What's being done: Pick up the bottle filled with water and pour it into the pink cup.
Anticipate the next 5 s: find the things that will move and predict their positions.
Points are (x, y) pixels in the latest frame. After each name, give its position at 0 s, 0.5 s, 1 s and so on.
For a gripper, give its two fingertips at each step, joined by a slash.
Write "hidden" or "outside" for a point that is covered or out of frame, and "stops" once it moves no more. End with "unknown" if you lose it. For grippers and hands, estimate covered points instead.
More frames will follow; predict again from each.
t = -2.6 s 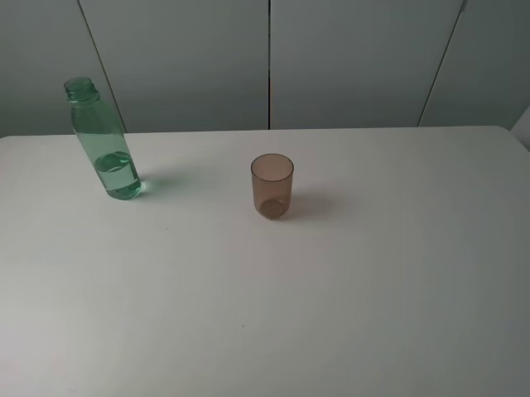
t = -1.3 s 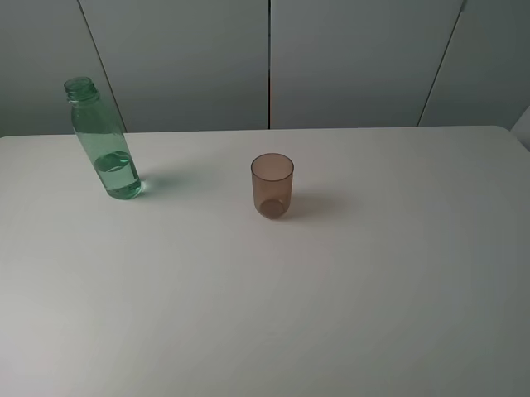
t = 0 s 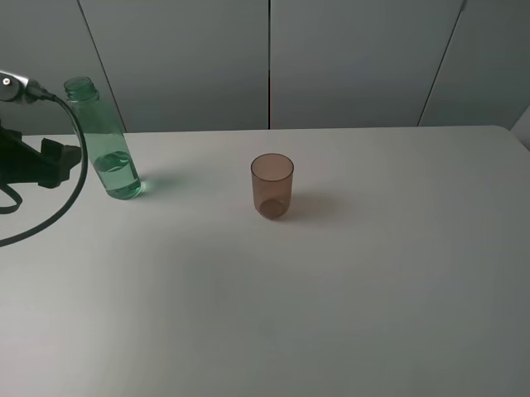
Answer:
green transparent bottle: (104, 140) (104, 140) (104, 140) (104, 139) (104, 138) (104, 137) (107, 137) (115, 136) (140, 91) (194, 51) (225, 58)
black robot gripper: (81, 152)/(22, 135) (86, 166)/(29, 152) (95, 170)/(41, 158) (115, 172)/(63, 160) (127, 168)/(75, 157) (139, 166)/(90, 155) (145, 163)/(100, 153) (148, 162)/(105, 150) (170, 126)/(136, 101) (214, 86)/(189, 51) (241, 90)/(223, 53)

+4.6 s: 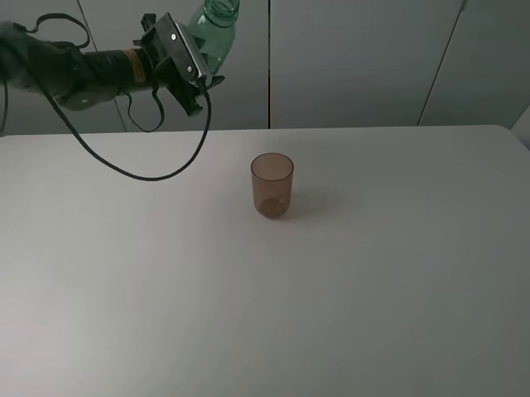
green transparent bottle: (206, 43) (227, 62) (240, 81) (251, 94) (258, 108) (258, 117) stops
black robot gripper: (224, 78)/(201, 41) (242, 94)/(224, 56) (252, 106)/(241, 67) (259, 114)/(257, 75) (261, 123)/(267, 84) (257, 126)/(268, 90) (256, 123)/(268, 87) (254, 119)/(268, 85) (254, 117)/(267, 84) stops

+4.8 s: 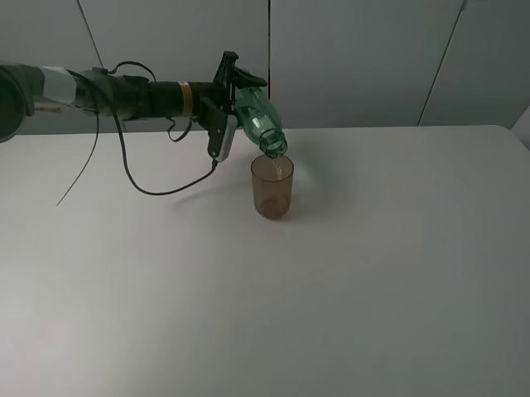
green transparent bottle: (258, 114) (257, 113) (256, 112) (253, 110) (253, 106) (253, 97) (253, 96) (253, 98) (255, 99) (243, 93) (220, 80)
black robot gripper: (253, 115)/(267, 84) (252, 114)/(267, 83) (251, 113)/(267, 81) (249, 111)/(264, 80) (249, 105)/(265, 75) (250, 94)/(267, 65) (250, 92)/(267, 63) (250, 94)/(268, 66) (252, 94)/(272, 68) (245, 96)/(254, 71) (231, 99)/(220, 76)

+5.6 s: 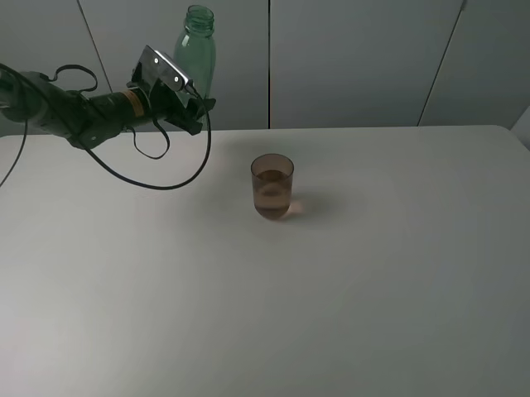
green transparent bottle: (195, 66) (131, 101) (94, 112) (100, 119) (105, 130) stops
black robot gripper: (215, 102)/(181, 83) (166, 128)/(123, 122) (129, 140)/(86, 134) (134, 145)/(92, 139) (139, 152)/(96, 147) (140, 152)/(96, 147) (140, 159)/(92, 151) (136, 167)/(86, 156) (83, 149)/(52, 139) (30, 132)/(18, 123) outside

